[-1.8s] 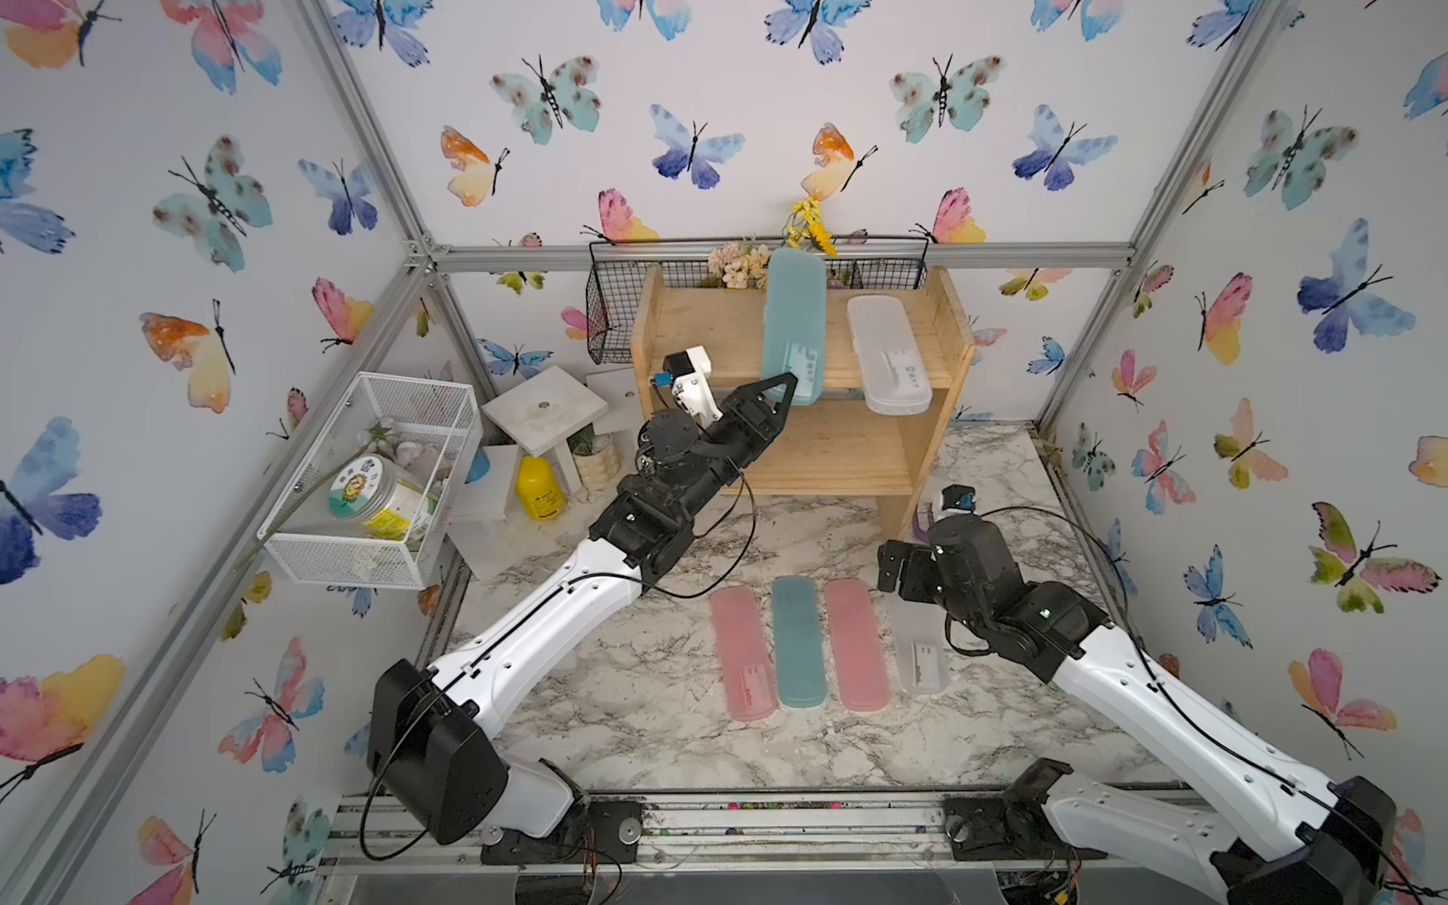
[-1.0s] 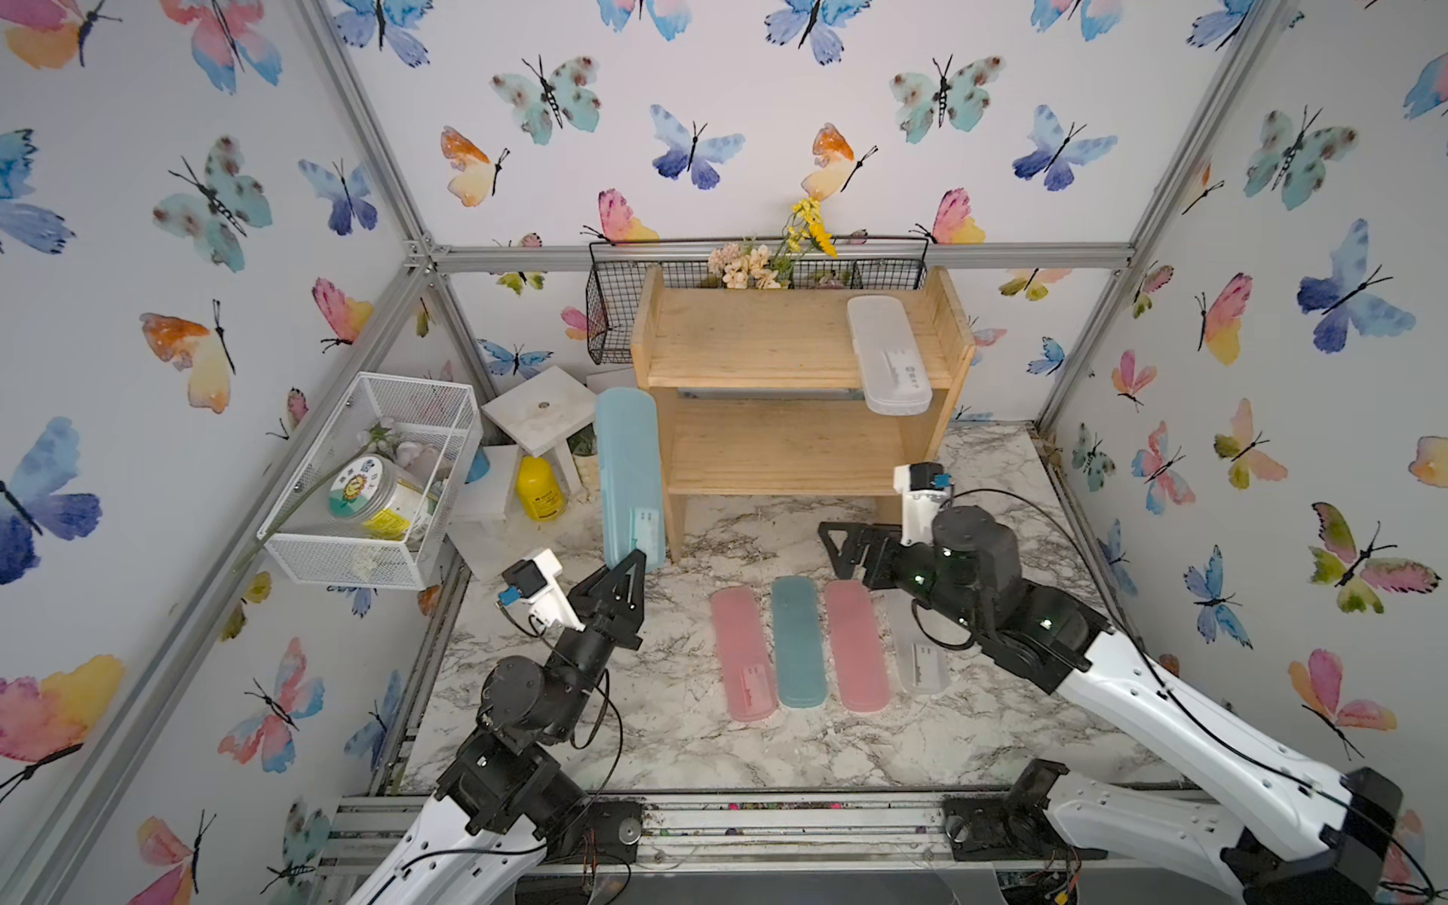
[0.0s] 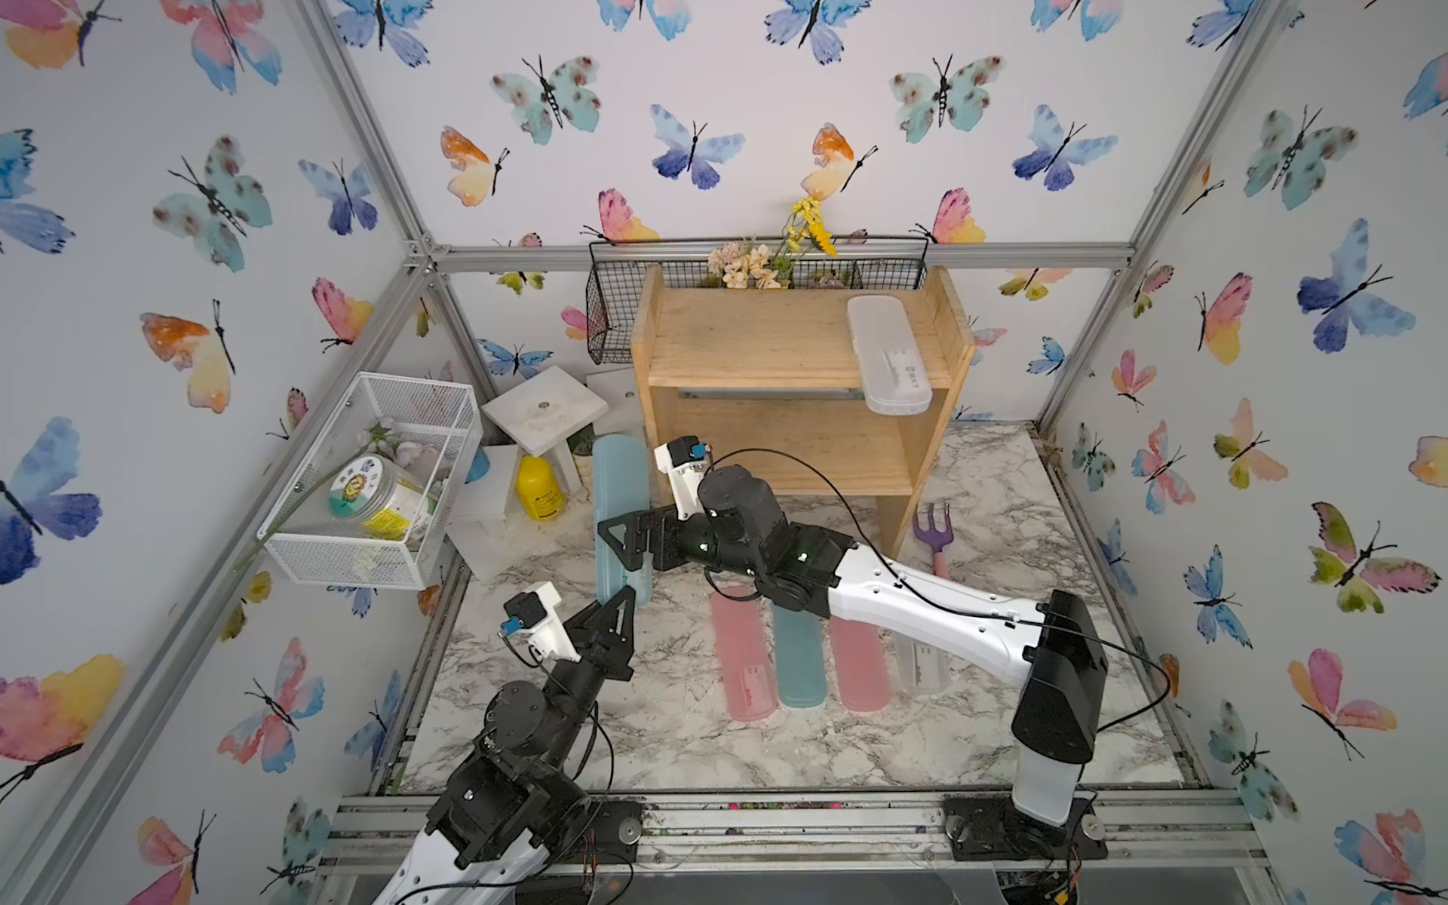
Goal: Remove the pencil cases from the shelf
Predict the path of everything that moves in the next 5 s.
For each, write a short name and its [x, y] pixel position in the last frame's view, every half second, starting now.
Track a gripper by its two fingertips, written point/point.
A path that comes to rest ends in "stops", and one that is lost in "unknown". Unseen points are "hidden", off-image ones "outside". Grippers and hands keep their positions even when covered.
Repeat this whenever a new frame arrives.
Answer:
teal pencil case: [622, 518] [622, 520] [638, 533] [732, 576] [696, 643] [685, 654] [691, 645] stops
robot's left gripper: [621, 590]/[631, 590] [621, 591]/[632, 591] [610, 594]/[646, 592] [560, 590]/[614, 575] [570, 578]/[630, 557] [579, 585]/[637, 563] [580, 591]/[638, 569] [582, 590]/[640, 568] [583, 591]/[640, 569] [628, 533]/[679, 515] [782, 459]/[822, 443]
robot's right gripper: [596, 531]/[648, 518] [579, 531]/[634, 519] [592, 537]/[638, 526] [703, 582]/[750, 570] [664, 667]/[711, 654] [649, 666]/[695, 654] [669, 642]/[715, 634] [669, 642]/[715, 635] [664, 645]/[719, 636] [730, 579]/[790, 571] [901, 511]/[968, 526]

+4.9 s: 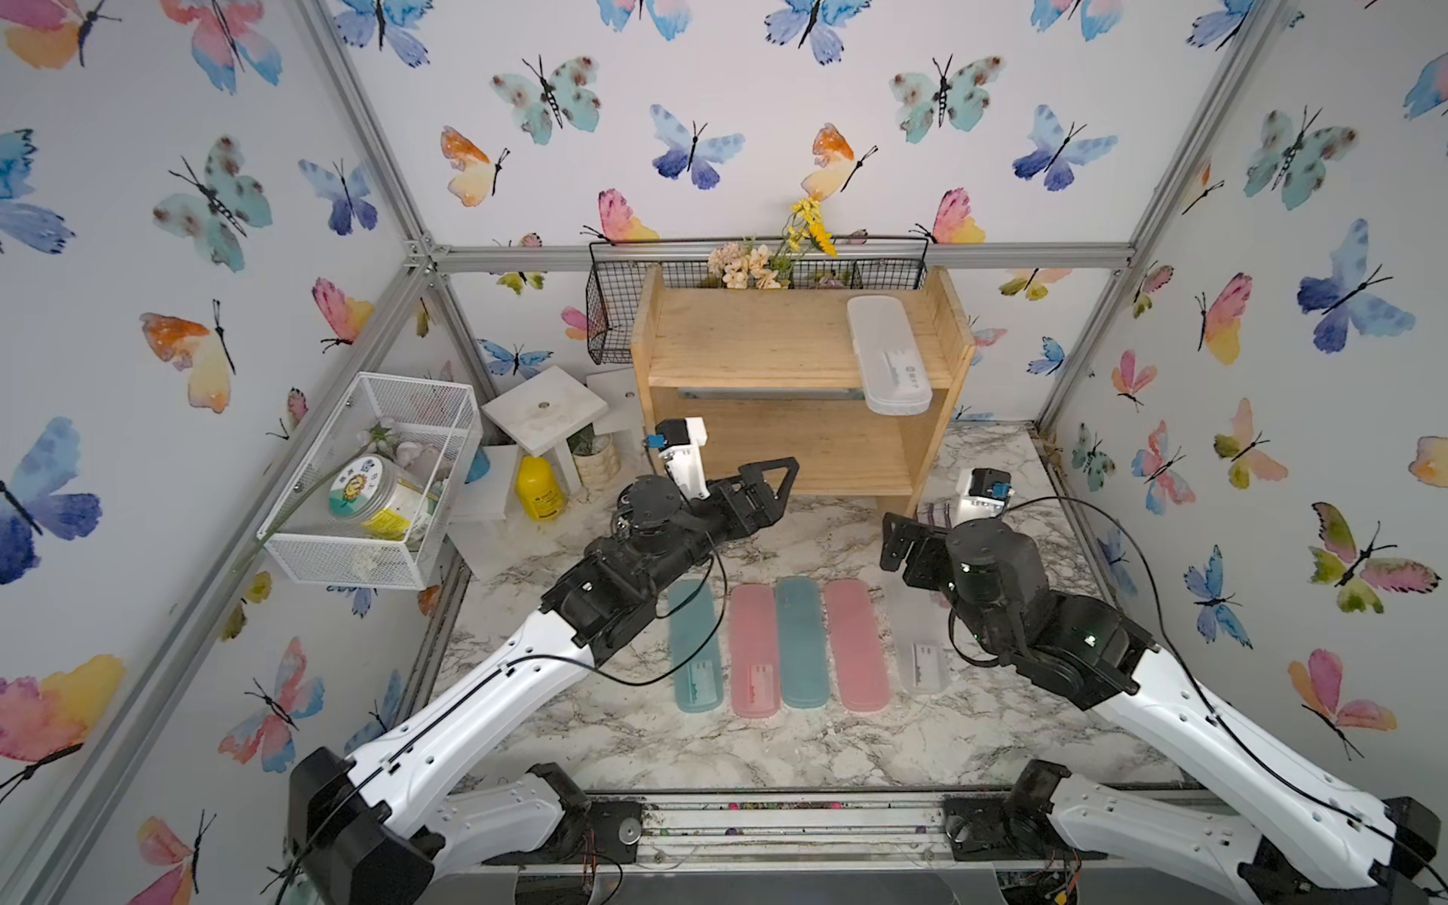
clear pencil case: [889, 355] [889, 355] [891, 351] [896, 339] [794, 420] [730, 483] [714, 499] [706, 505] [734, 516] [775, 585] [697, 649]
robot's left gripper: [750, 477]/[793, 462] [846, 402]/[878, 376] [864, 398]/[889, 375] [875, 387]/[883, 380] [784, 473]/[795, 472] [712, 543]/[724, 543] [707, 552]/[718, 551] [702, 560]/[713, 559] [668, 568]/[720, 561] [599, 568]/[658, 550] [561, 545]/[630, 524]
robot's right gripper: [884, 518]/[950, 530] [911, 517]/[979, 531] [909, 518]/[976, 532] [907, 519]/[974, 532] [883, 494]/[943, 499] [736, 508]/[784, 497] [693, 510]/[743, 497] [683, 510]/[725, 498] [700, 525]/[741, 512] [761, 587]/[804, 575] [665, 674]/[709, 658]

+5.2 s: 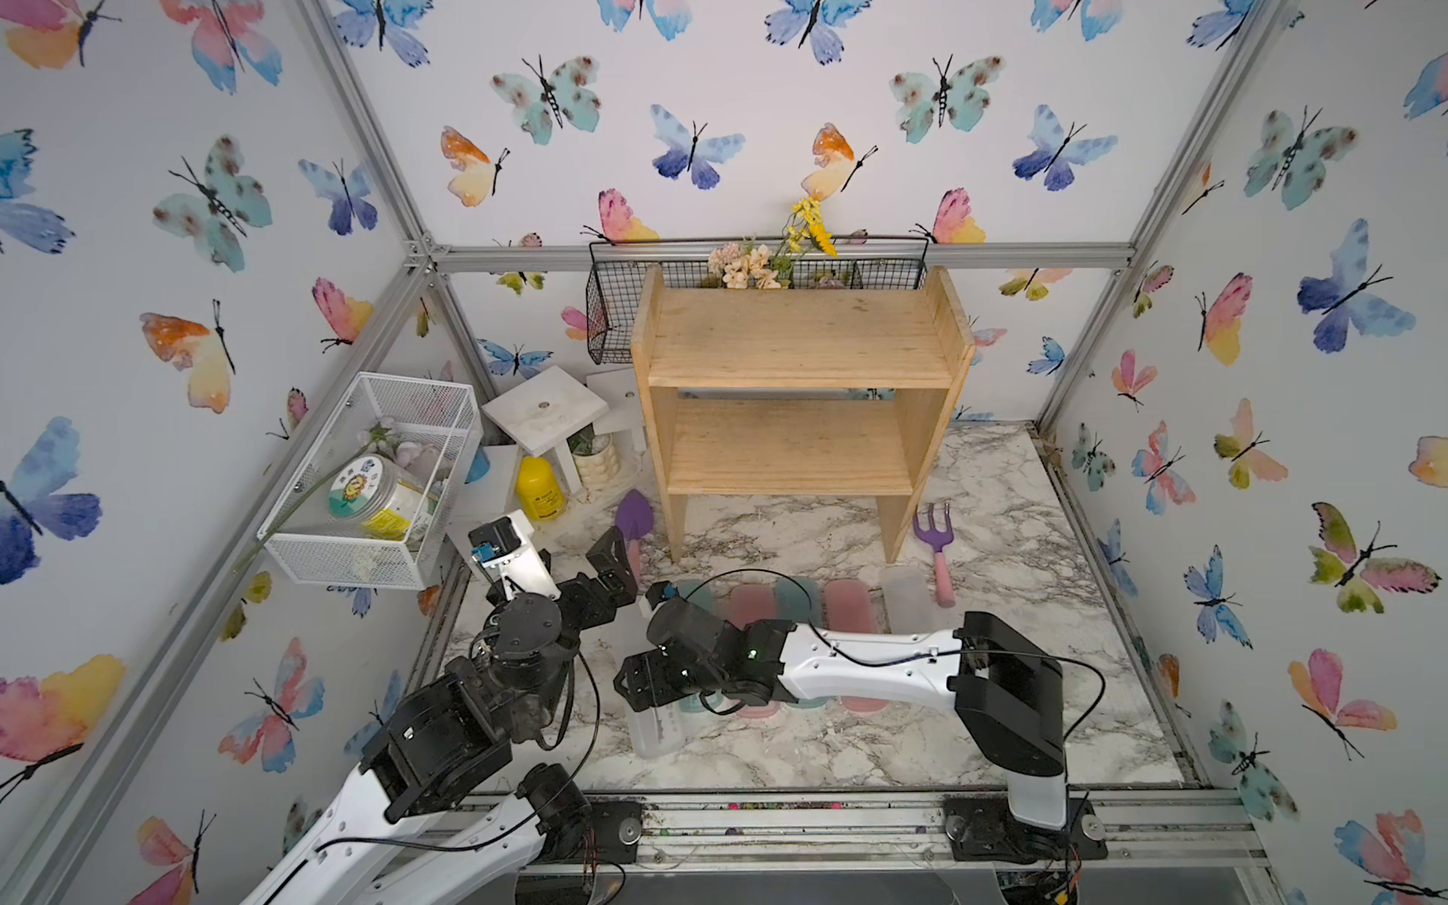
clear pencil case: [647, 676] [615, 674] [623, 667] [636, 655] stops
robot's left gripper: [551, 553]/[620, 531] [552, 570]/[621, 548] [553, 574]/[620, 551] [564, 581]/[629, 559] [570, 580]/[637, 558] [576, 558]/[644, 538] [567, 556]/[634, 540] [544, 577]/[608, 564] [529, 571]/[591, 557] [550, 564]/[609, 557] [551, 558]/[610, 551]
robot's right gripper: [618, 683]/[663, 668] [585, 680]/[632, 672] [596, 666]/[645, 662] [614, 654]/[663, 652] [613, 651]/[671, 644] [685, 613]/[745, 601] [842, 523]/[905, 528] [913, 511]/[977, 527] [935, 524]/[999, 535] [950, 554]/[1012, 564] [951, 540]/[1011, 547]

